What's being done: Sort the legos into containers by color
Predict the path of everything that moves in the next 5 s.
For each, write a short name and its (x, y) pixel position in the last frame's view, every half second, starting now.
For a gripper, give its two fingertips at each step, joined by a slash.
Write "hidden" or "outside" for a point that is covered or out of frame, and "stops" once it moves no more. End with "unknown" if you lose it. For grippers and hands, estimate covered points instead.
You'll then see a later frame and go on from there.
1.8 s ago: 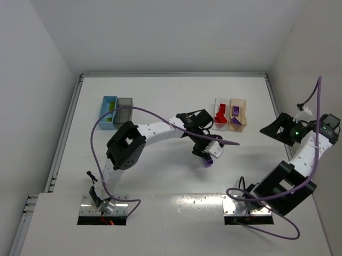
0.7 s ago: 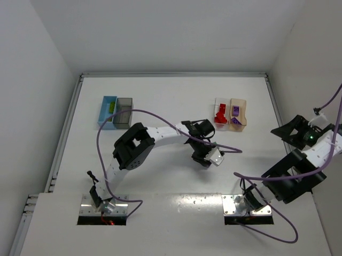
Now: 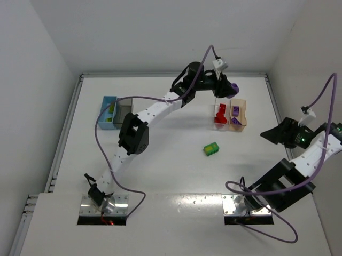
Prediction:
purple lego brick: (232, 91) (236, 111) (238, 116) hidden hidden (239, 116) hidden hidden hidden hidden hidden
flat green lego plate: (212, 151) (212, 151) (212, 151) (212, 151) (212, 151) (212, 151) (212, 151) (212, 151) (212, 151) (212, 152) (202, 138)
long green lego plate: (210, 146) (210, 146) (210, 146) (210, 146) (210, 146) (210, 146) (210, 146) (210, 146) (210, 147) (210, 148) (201, 132)
small lime lego brick: (208, 149) (208, 149) (208, 149) (208, 149) (208, 149) (208, 149) (208, 149) (208, 149) (208, 150) (208, 151) (198, 136)
robot's left gripper: (235, 88)/(237, 92) (237, 109)/(240, 112) (238, 105)/(243, 109) (217, 85)/(226, 90) (144, 57)/(159, 64) (137, 88)/(150, 95) (137, 95)/(149, 101) (136, 98)/(149, 104) (136, 102)/(149, 108) (137, 105)/(149, 110) (144, 126)/(152, 129)
robot's right gripper: (262, 134)/(272, 137) (262, 129)/(272, 132) (261, 126)/(271, 129) (242, 129)/(253, 125) (225, 148)/(230, 137) (221, 150)/(222, 139) (219, 154)/(219, 143) (217, 155)/(214, 141) (216, 154)/(213, 141) (216, 153)/(214, 145) (207, 140)/(208, 131)

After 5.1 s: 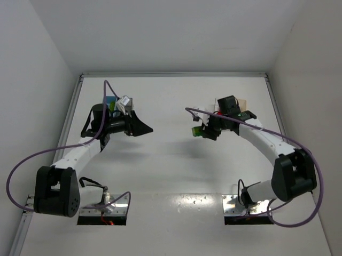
flat green lego plate: (200, 134) (177, 115) (167, 112) (169, 111) (169, 111) (169, 112) (168, 113) (167, 114) (167, 114) stops
long green lego plate: (198, 129) (176, 109) (166, 107) (168, 105) (168, 105) (168, 106) (168, 107) (167, 107) stops
small lime lego brick: (195, 132) (172, 112) (163, 110) (165, 108) (165, 109) (165, 110) (164, 110) (164, 110) stops
robot's left gripper: (146, 127)/(153, 129) (154, 114)/(155, 112) (158, 103)/(164, 105) (160, 109)/(164, 110) (162, 108)/(165, 110) stops
robot's right gripper: (203, 136)/(205, 127) (179, 114)/(183, 106) (171, 114)/(175, 105) (172, 113)/(176, 104) (172, 114)/(176, 105) (172, 115)/(176, 106) (171, 115)/(175, 107) (170, 116)/(175, 107) stops

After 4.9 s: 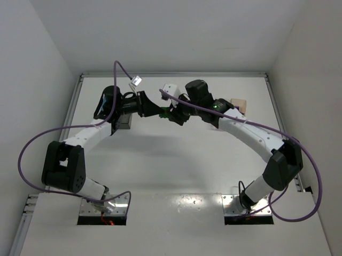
flat green lego plate: (166, 116) (164, 115) (159, 110) (158, 108) (159, 108) (159, 109) (159, 109) (158, 109) (158, 122) (143, 114) (129, 109)
long green lego plate: (166, 109) (163, 108) (157, 102) (156, 100) (156, 100) (157, 101) (157, 101) (156, 101) (147, 91) (114, 85) (89, 84)
small lime lego brick: (162, 112) (160, 112) (155, 106) (154, 105) (155, 105) (156, 106) (156, 106) (154, 105) (146, 96) (113, 90) (88, 89)
small green lego brick: hidden (167, 110) (162, 103) (161, 101) (162, 102) (162, 102) (162, 102) (161, 102) (153, 93) (119, 86) (93, 84)
robot's left gripper: (162, 110)/(164, 110) (159, 112)/(161, 113) (151, 105)/(152, 104) (151, 104)/(151, 103) (152, 105)/(151, 104) (153, 106)/(153, 105) (153, 106)/(153, 105) (152, 106)/(152, 105) (146, 95)/(145, 93) (101, 84)/(102, 82) (83, 91)/(85, 89)
robot's right gripper: (170, 117)/(174, 108) (172, 117)/(180, 104) (177, 115)/(184, 108) (172, 102)/(173, 102) (167, 106)/(168, 108) (162, 107)/(163, 109) (161, 108)/(161, 109) (159, 109)/(160, 110) (158, 125)/(159, 125) (157, 107)/(159, 106) (128, 113)/(130, 112)

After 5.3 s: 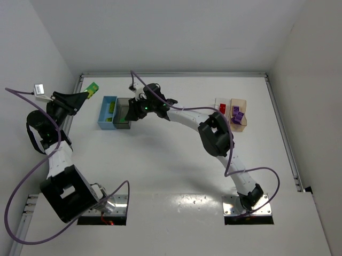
flat green lego plate: (126, 117) (126, 112) (125, 109) hidden hidden hidden hidden hidden hidden (125, 109) (125, 109)
long green lego plate: (90, 87) (95, 91) (114, 98) (143, 106) (149, 105) (150, 105) (150, 105) (149, 106) (149, 110) (152, 118) (170, 115)
small lime lego brick: (90, 93) (95, 96) (113, 103) (141, 111) (146, 109) (147, 109) (147, 109) (145, 107) (141, 106) (131, 102) (131, 102)
small green lego brick: (95, 88) (100, 91) (119, 99) (148, 109) (154, 108) (155, 108) (155, 108) (151, 113) (149, 122) (154, 130) (170, 127)
robot's left gripper: (85, 94)/(87, 92) (87, 96)/(89, 94) (111, 102)/(112, 101) (141, 109)/(141, 109) (145, 107)/(144, 106) (146, 107)/(145, 106) (147, 107)/(146, 106) (146, 102)/(145, 101) (145, 101)/(145, 100) (123, 89)/(123, 88) (125, 94)/(128, 94)
robot's right gripper: (126, 118)/(130, 116) (124, 117)/(133, 111) (137, 109)/(143, 103) (165, 112)/(167, 111) (160, 105)/(161, 106) (154, 108)/(155, 108) (153, 106)/(153, 107) (151, 109)/(152, 108) (147, 122)/(148, 120) (156, 135)/(157, 133) (165, 128)/(166, 126)

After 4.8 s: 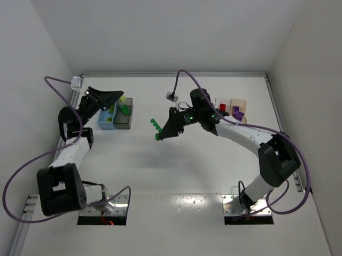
long green lego plate: (156, 125) (192, 99) (211, 93) (206, 91) (202, 90) (199, 91) (180, 100) (172, 104) (168, 104) stops
small lime lego brick: (122, 99) (146, 106) (148, 107) (118, 109) (105, 115) (109, 116) (109, 116) (110, 116) hidden hidden hidden
small green lego brick: (158, 137) (190, 111) (206, 104) (201, 101) (198, 100) (195, 101) (180, 111) (173, 115) (168, 114) stops
robot's left gripper: (122, 91)/(122, 91) (142, 100)/(146, 100) (139, 92)/(144, 91) (99, 100)/(105, 98) (102, 112)/(108, 111) (103, 114)/(114, 111) (131, 96)/(138, 96) (154, 96)/(159, 98) (157, 99)/(163, 100) (161, 100)/(164, 100) (163, 101)/(165, 102)
robot's right gripper: (158, 136)/(159, 134) (186, 111)/(188, 110) (207, 104)/(210, 104) (200, 101)/(203, 101) (198, 100)/(201, 100) (195, 101)/(198, 101) (179, 111)/(181, 109) (173, 115)/(176, 112) (168, 114)/(170, 110) (165, 114)/(167, 111) (166, 116)/(169, 113)

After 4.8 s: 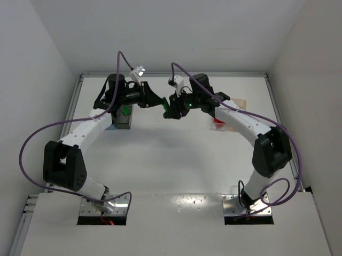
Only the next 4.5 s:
long green lego plate: (166, 105) (164, 103) (147, 92) (130, 90) (123, 107) (124, 112) stops
small green lego brick: (166, 115) (165, 114) (166, 117) (166, 119) (166, 119) (163, 116) (143, 117) (127, 119) stops
robot's left gripper: (163, 101)/(165, 101) (159, 100)/(161, 100) (138, 87)/(139, 86) (127, 89)/(129, 88) (116, 103)/(119, 103) (116, 110)/(128, 108) (82, 84)/(95, 80) (81, 96)/(94, 91) (85, 102)/(98, 96) (116, 106)/(129, 106)
robot's right gripper: (166, 115)/(168, 112) (165, 115)/(168, 111) (164, 117)/(167, 113) (166, 120)/(169, 117) (166, 119)/(169, 116) (163, 116)/(166, 113) (131, 105)/(134, 103) (125, 116)/(128, 114) (118, 116)/(126, 109) (174, 82)/(188, 73)

